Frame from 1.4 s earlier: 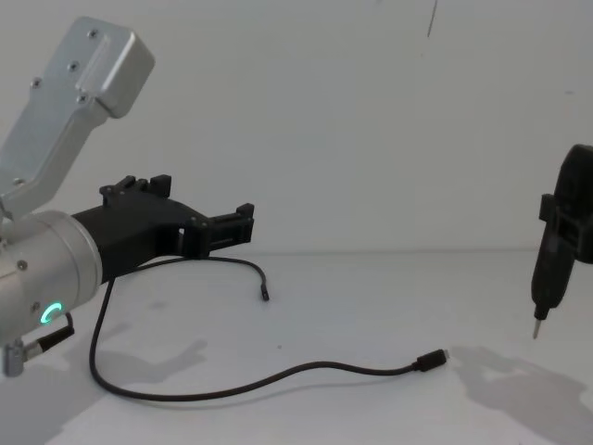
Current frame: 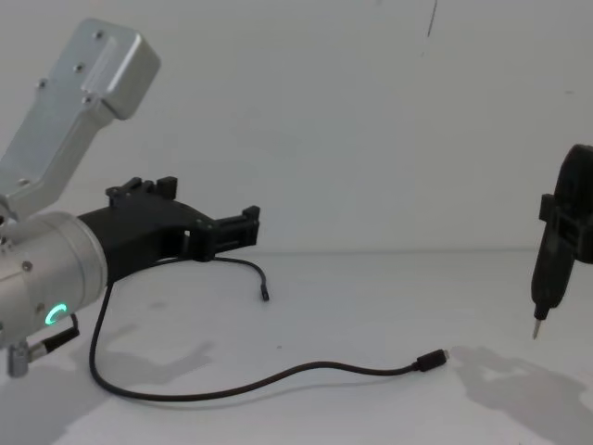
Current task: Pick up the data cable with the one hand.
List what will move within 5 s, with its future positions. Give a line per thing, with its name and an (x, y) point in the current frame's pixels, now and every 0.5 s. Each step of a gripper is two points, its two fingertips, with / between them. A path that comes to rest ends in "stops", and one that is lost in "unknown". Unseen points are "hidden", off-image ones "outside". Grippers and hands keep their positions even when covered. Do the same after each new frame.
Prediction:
black data cable: (235, 358) (235, 358) (235, 358) (235, 358) (235, 358) (235, 358) (235, 358) (235, 358) (232, 355) (228, 349) (232, 335)
black voltage tester pen: (562, 233) (562, 233) (562, 233) (562, 233) (562, 233) (562, 233) (562, 233) (562, 233) (562, 233) (562, 231) (559, 201)
left gripper: (254, 218)/(171, 185) (260, 246)/(190, 206) (266, 274)/(209, 227) (272, 302)/(228, 248) (293, 329)/(252, 273) (313, 355)/(275, 299) (322, 371)/(285, 313) (327, 377)/(295, 325) (321, 367)/(305, 337) (315, 355)/(310, 344) (311, 334)/(308, 327)
right gripper: (545, 210)/(559, 203) (545, 210)/(559, 203) (545, 210)/(559, 203) (545, 210)/(559, 203) (545, 210)/(559, 203) (545, 210)/(559, 203) (545, 210)/(559, 203) (545, 210)/(559, 203) (545, 210)/(559, 203) (545, 208)/(559, 201) (543, 176)/(557, 171)

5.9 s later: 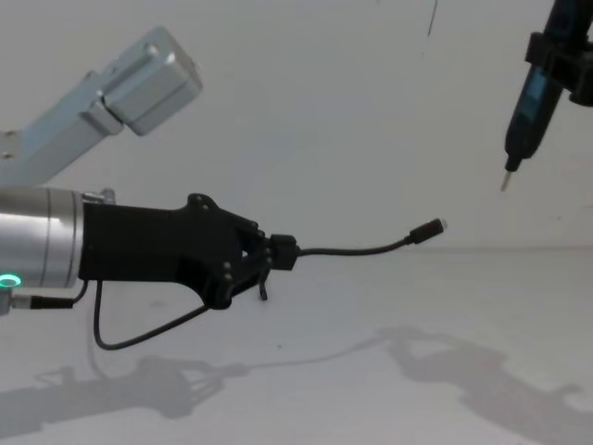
black data cable: (246, 278) (244, 269) (243, 263) stops
black voltage tester pen: (546, 78) (521, 77) (502, 79) (493, 82) (488, 80) (485, 79) (486, 79) (490, 80) (494, 83) stops
left gripper: (296, 255)/(296, 247) (291, 242)/(290, 234) (287, 235)/(286, 226) stops
right gripper: (532, 48)/(546, 47) (508, 41)/(523, 41) (490, 40)/(505, 41) (481, 43)/(496, 44) (476, 41)/(491, 42) (473, 41)/(488, 42) (473, 41)/(488, 42) (478, 43)/(492, 44) (482, 45)/(497, 46) stops

